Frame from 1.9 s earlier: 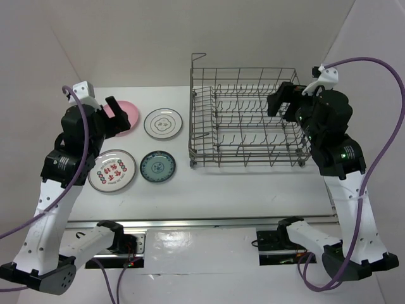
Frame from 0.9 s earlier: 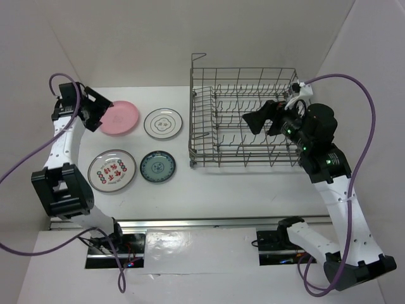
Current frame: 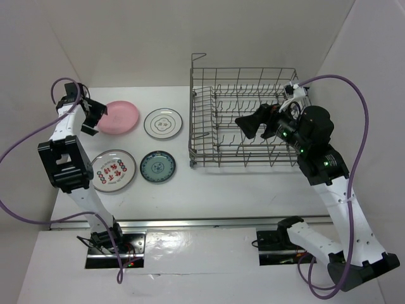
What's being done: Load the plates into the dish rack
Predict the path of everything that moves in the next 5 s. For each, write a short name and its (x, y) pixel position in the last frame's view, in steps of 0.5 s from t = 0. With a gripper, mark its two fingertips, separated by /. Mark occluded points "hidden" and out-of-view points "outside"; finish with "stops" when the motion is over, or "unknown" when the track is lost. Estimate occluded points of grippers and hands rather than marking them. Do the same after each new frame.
pink plate: (118, 118) (118, 118) (118, 118) (118, 117) (119, 108) (129, 64) (177, 81) (205, 108) (204, 108) (204, 107) (209, 102)
robot's left gripper: (97, 131)/(105, 115) (100, 140)/(108, 126) (100, 134)/(106, 123) (104, 134)/(106, 131) (106, 127)/(107, 126) (106, 71)/(108, 70) (149, 88)/(150, 88) (177, 105)/(179, 105) stops
robot's right gripper: (236, 119)/(255, 114) (235, 120)/(254, 115) (233, 122)/(251, 117) (232, 123)/(250, 117) (232, 123)/(250, 117) (225, 129)/(242, 120) (221, 113)/(237, 99) (219, 115)/(235, 99) (226, 111)/(245, 95) (223, 111)/(240, 99) (230, 102)/(232, 101)

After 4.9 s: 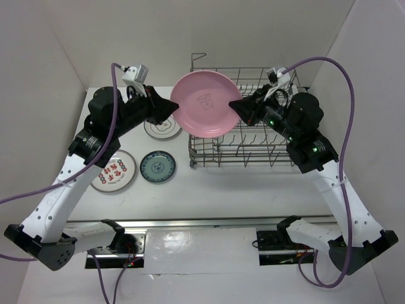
pink plate: (206, 104) (229, 84) (272, 83) (289, 100) (296, 103) (298, 107) (297, 114) (295, 118) (294, 121) (292, 123) (292, 123)
robot's left gripper: (176, 103)/(177, 103) (165, 99)/(184, 102) (148, 95)/(168, 96) (141, 94)/(160, 92) (140, 93)/(159, 91) (140, 93)/(159, 91) (143, 96)/(161, 94) stops
robot's right gripper: (230, 102)/(231, 101) (246, 90)/(248, 90) (291, 86)/(294, 86) (315, 99)/(318, 100) (313, 103)/(316, 102) (312, 105)/(315, 105) (310, 111)/(313, 111) (308, 115)/(311, 115) (306, 118)/(308, 118) (301, 121)/(304, 121) (295, 109)/(318, 110)

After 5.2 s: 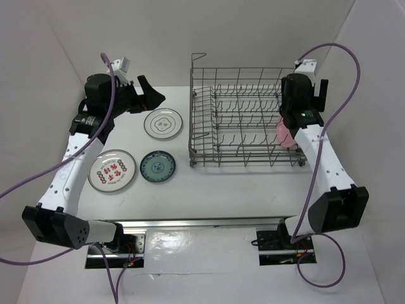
white plate with dark rim: (163, 123) (163, 123) (163, 123) (163, 123) (164, 123) (165, 122) (161, 117) (154, 109) (148, 101) (148, 92) (160, 95)
robot's left gripper: (146, 99)/(164, 96) (144, 119)/(161, 110) (141, 133)/(154, 121) (141, 131)/(153, 119) (145, 130)/(153, 122) (147, 131)/(154, 124) (150, 128)/(151, 128) (151, 127)/(152, 126) (133, 109)/(134, 108) (127, 98)/(128, 97) (134, 96)/(135, 96)
robot's right gripper: (297, 96)/(322, 99) (265, 92)/(292, 92) (235, 117)/(255, 110) (233, 117)/(253, 110) (232, 117)/(250, 109) (232, 117)/(250, 109) (233, 119)/(251, 109) (233, 119)/(251, 109) (233, 118)/(252, 108) (221, 116)/(235, 101) (209, 104)/(222, 88)

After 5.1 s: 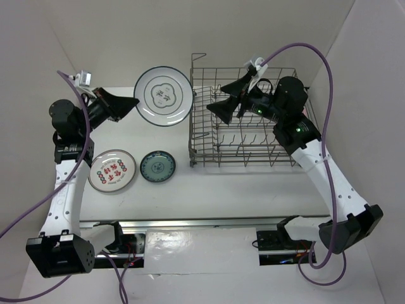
white plate with dark rim: (163, 96) (172, 100) (173, 101) (192, 86) (252, 51) (273, 65) (276, 68) (274, 75) (274, 78) (273, 80) (271, 84)
robot's left gripper: (137, 98)/(137, 98) (145, 99)/(145, 100) (146, 101)/(147, 101) (141, 98)/(149, 103) (139, 104)/(149, 105) stops
robot's right gripper: (207, 105)/(220, 88) (198, 106)/(209, 90) (190, 101)/(192, 96) (196, 88)/(196, 88) (283, 48)/(283, 48) (284, 65)/(285, 65) (286, 69)/(287, 69) (284, 74)/(284, 74) (283, 77)/(283, 77) (281, 79)/(281, 79) (279, 81)/(279, 81)

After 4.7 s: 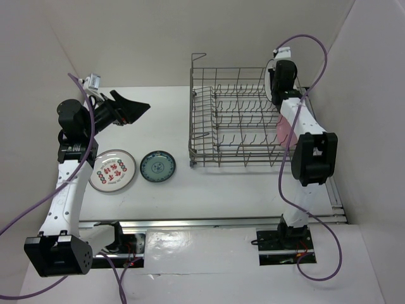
white plate with dark rim: (272, 82) (271, 86) (269, 90) stops
white plate with red characters: (112, 170) (112, 170) (112, 170) (112, 170) (112, 170) (112, 170) (112, 170) (112, 170) (112, 169) (113, 166) (114, 162)
robot's left gripper: (137, 105)/(149, 104) (137, 105)/(149, 104) (137, 104)/(149, 104) (136, 108)/(148, 103) (119, 150)/(133, 135) (110, 197)/(117, 175) (113, 207)/(118, 186) (114, 201)/(116, 180) (114, 191)/(115, 173) (115, 188)/(116, 177) (114, 185)/(115, 181)
robot's right gripper: (280, 80)/(280, 79) (278, 84)/(279, 84) (275, 86)/(280, 86) (270, 76)/(293, 76) (239, 74)/(267, 73) (215, 108)/(239, 102) (208, 117)/(231, 108) (206, 116)/(228, 106) (204, 121)/(224, 111) (204, 120)/(224, 110) (206, 119)/(226, 108)

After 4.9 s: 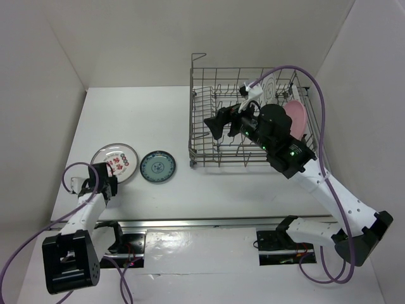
white plate with red characters: (114, 164) (114, 158) (111, 122) (130, 102) (160, 107) (167, 116) (166, 115) (167, 115) (221, 85) (261, 79) (271, 99)
robot's left gripper: (115, 185)/(115, 181) (109, 177)/(110, 174) (103, 152)/(103, 150) (111, 110)/(112, 109) (137, 113)/(138, 114) (139, 115)/(140, 115) (139, 114)/(140, 114) (140, 114)/(140, 115) (135, 114)/(141, 116) (130, 115)/(139, 112) (129, 120)/(138, 114)
robot's right gripper: (205, 119)/(226, 108) (206, 120)/(226, 108) (201, 129)/(219, 116) (189, 127)/(203, 108) (197, 100)/(215, 82) (194, 100)/(210, 84) (185, 110)/(195, 97) (188, 104)/(189, 104) (250, 71)/(250, 71) (285, 82)/(286, 83) (290, 96)/(290, 96)

